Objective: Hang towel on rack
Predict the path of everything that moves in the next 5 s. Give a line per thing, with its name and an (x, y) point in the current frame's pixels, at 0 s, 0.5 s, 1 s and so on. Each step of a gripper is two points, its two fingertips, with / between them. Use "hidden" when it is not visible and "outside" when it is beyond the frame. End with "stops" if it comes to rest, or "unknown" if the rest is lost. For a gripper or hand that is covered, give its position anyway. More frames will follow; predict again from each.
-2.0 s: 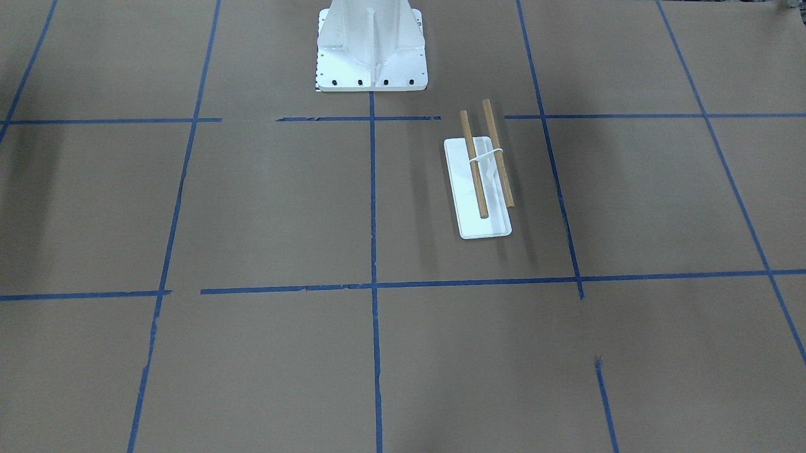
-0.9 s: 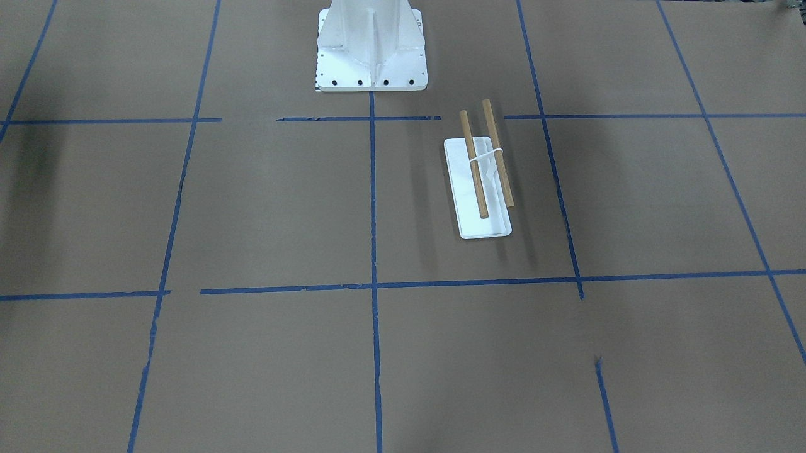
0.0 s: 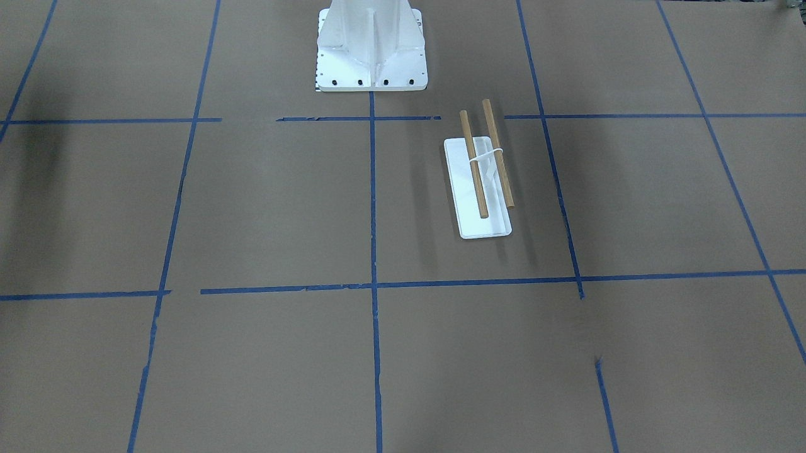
purple towel: hidden hidden hidden hidden hidden hidden hidden hidden (30, 220) (150, 245) (238, 227)
robot's left gripper: outside outside outside outside outside outside outside outside outside (782, 220)/(725, 191) (623, 214)/(582, 195)
robot's right gripper: outside outside outside outside outside outside outside outside outside (139, 211)/(138, 212) (262, 198)/(261, 200)

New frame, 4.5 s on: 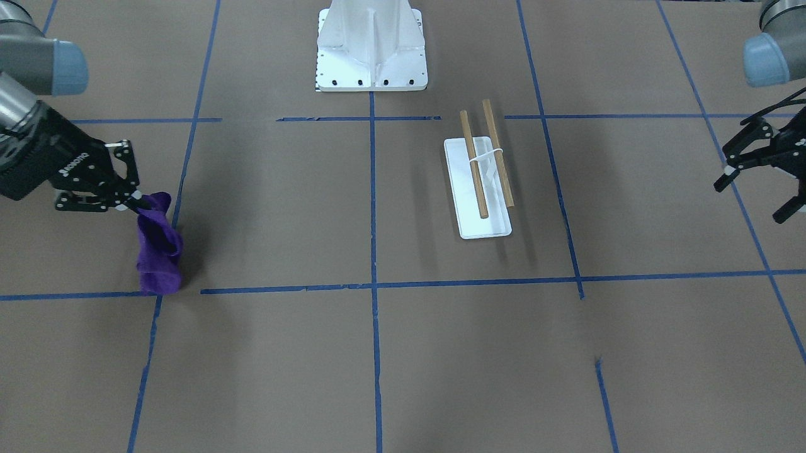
purple towel: (159, 247) (244, 226) (329, 204) (355, 188) (354, 181) (341, 175) (343, 167) (345, 165) (346, 164) (348, 164) (365, 175)
robot's left gripper: (773, 221)/(717, 192) (611, 212)/(570, 194) (466, 185)/(438, 180) (410, 166)/(384, 163) (398, 157)/(373, 153) (396, 156)/(371, 152) (396, 158)/(372, 154) (390, 160)/(366, 157) (382, 154)/(361, 152) (369, 148)/(364, 148) (368, 148)/(367, 148)
robot's right gripper: (151, 211)/(149, 212) (267, 196)/(266, 198) (331, 169)/(330, 170) (347, 149)/(346, 151) (348, 137)/(346, 139) (337, 132)/(336, 133) (334, 125)/(333, 127) (341, 119)/(340, 121) stops

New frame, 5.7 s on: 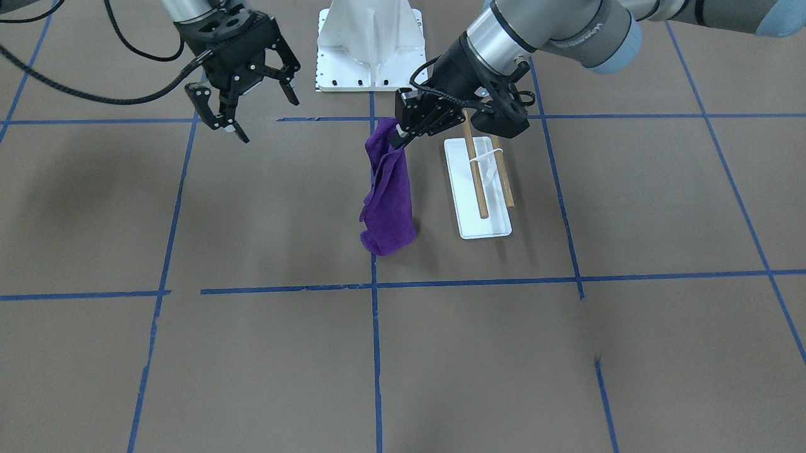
purple towel: (389, 193) (425, 193) (462, 175) (493, 159) (487, 162) (482, 165) stops
robot's left gripper: (395, 145)/(394, 145) (463, 142)/(462, 142) (542, 145)/(541, 145) (577, 143)/(576, 143) (616, 162)/(590, 150) (739, 182)/(691, 166) outside/(793, 150) outside outside outside outside
robot's right gripper: (291, 107)/(246, 140) (174, 176)/(117, 205) (41, 213)/outside outside outside outside outside stops

